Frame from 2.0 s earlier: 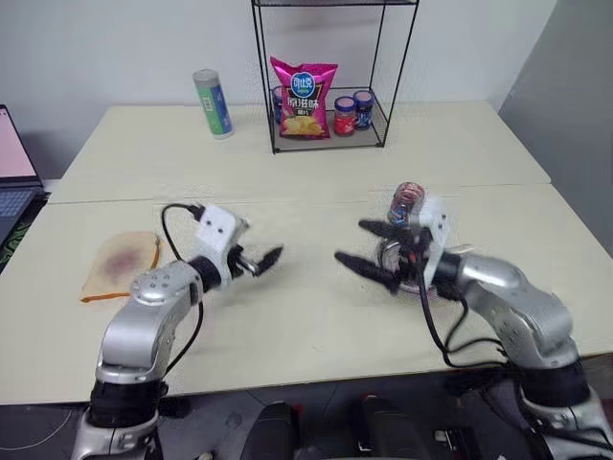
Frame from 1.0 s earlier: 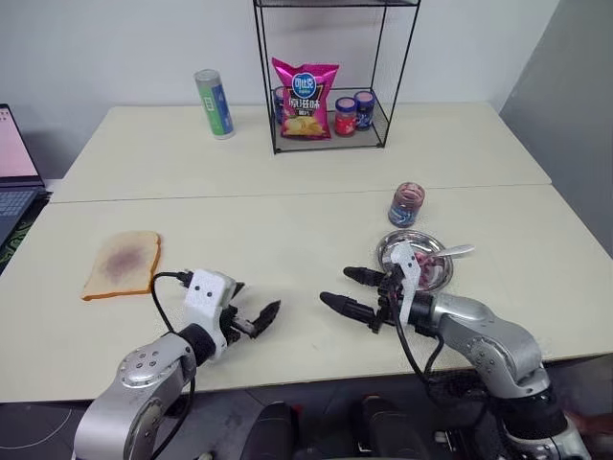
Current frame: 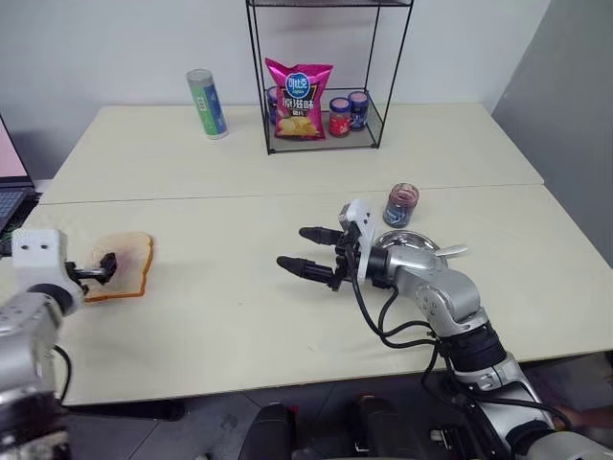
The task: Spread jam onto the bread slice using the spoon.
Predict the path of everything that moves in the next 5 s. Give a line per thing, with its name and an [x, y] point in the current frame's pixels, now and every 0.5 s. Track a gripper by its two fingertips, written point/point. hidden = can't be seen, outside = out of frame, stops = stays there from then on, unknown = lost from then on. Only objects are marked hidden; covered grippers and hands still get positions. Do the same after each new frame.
bread slice: [122, 265] [131, 261] [138, 258] [148, 249] [239, 218] [242, 218] [244, 217] [246, 213] [247, 209] [299, 270] [315, 264]
left gripper: [112, 254]/[59, 251] [140, 256]/[105, 255] [154, 257]/[142, 258] [157, 246]/[150, 248] [295, 242]/[285, 239] [270, 239]/[260, 234] [258, 239]/[245, 231] [257, 230]/[247, 222] [249, 224]/[244, 220] [288, 287]/[285, 278] [306, 279]/[304, 268]
right gripper: [277, 260]/[299, 231] [286, 253]/[310, 226] [292, 246]/[317, 221] [298, 241]/[323, 217] [340, 226]/[367, 197] [333, 232]/[361, 204] [323, 242]/[349, 211] [321, 246]/[349, 214] [329, 245]/[356, 214] [356, 273]/[376, 234] [354, 276]/[376, 241]

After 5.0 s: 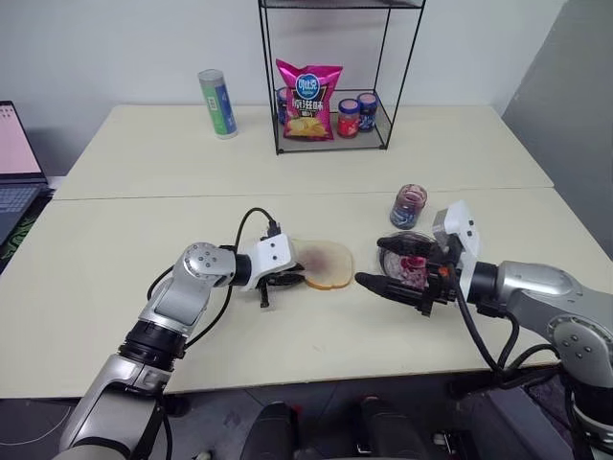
clear plastic spoon: [438, 254] [438, 254] [438, 254] [433, 256] [431, 255] [436, 248] [434, 167] [413, 187] [407, 185] [406, 184] [419, 178]
left gripper: [306, 279]/[304, 268] [291, 296]/[284, 259] [393, 285]/[375, 241] [390, 279]/[370, 236] [383, 273]/[363, 231] [372, 265]/[350, 226] [356, 236]/[332, 199] [352, 233]/[329, 196] [350, 230]/[324, 194] stops
right gripper: [354, 276]/[376, 241] [446, 247]/[479, 241] [472, 235]/[476, 249] [447, 229]/[452, 248] [447, 232]/[450, 248] [455, 225]/[459, 239] [453, 134]/[456, 149] [416, 159]/[421, 171] [414, 157]/[420, 169] [421, 155]/[425, 169] [443, 151]/[445, 165]

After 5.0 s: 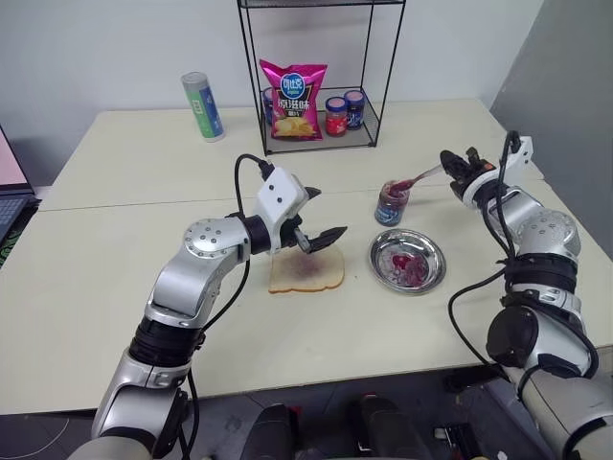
clear plastic spoon: [419, 178] [402, 154] [327, 188] [309, 225] [303, 228] [304, 228] [317, 244] [321, 241] [310, 236] [321, 228] [356, 208]
left gripper: [349, 227]/[322, 192] [330, 230]/[305, 195] [287, 259]/[253, 229] [272, 280]/[236, 252] [264, 287]/[230, 259] [257, 284]/[222, 255] [257, 281]/[222, 252] [256, 278]/[221, 249] [257, 278]/[223, 248] [259, 280]/[226, 249] [291, 279]/[267, 241]
right gripper: [443, 151]/[445, 165] [431, 130]/[432, 144] [338, 153]/[344, 168] [302, 196]/[310, 207] [297, 200]/[305, 211] [312, 192]/[318, 207] [329, 211]/[335, 224] [333, 209]/[338, 223] [321, 203]/[327, 217] [334, 195]/[340, 210] [374, 172]/[380, 189]

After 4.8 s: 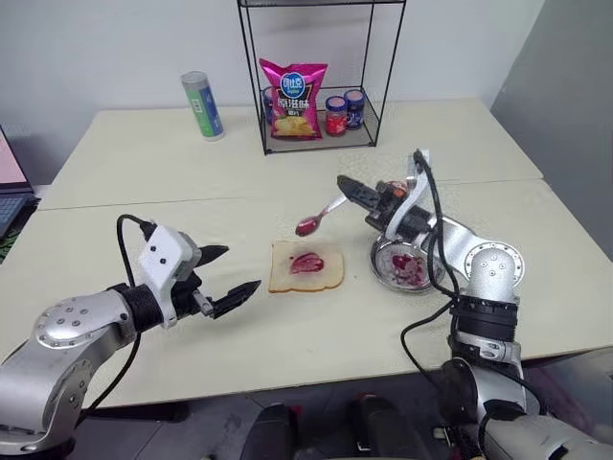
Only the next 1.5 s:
clear plastic spoon: [323, 214] [405, 198] [439, 248] [443, 252]
left gripper: [262, 281]/[230, 248] [336, 277]/[322, 229] [354, 289]/[349, 243] [352, 287]/[346, 241]
right gripper: [338, 177]/[345, 194] [428, 163]/[432, 181] [460, 222]/[464, 238] [461, 216]/[469, 239]

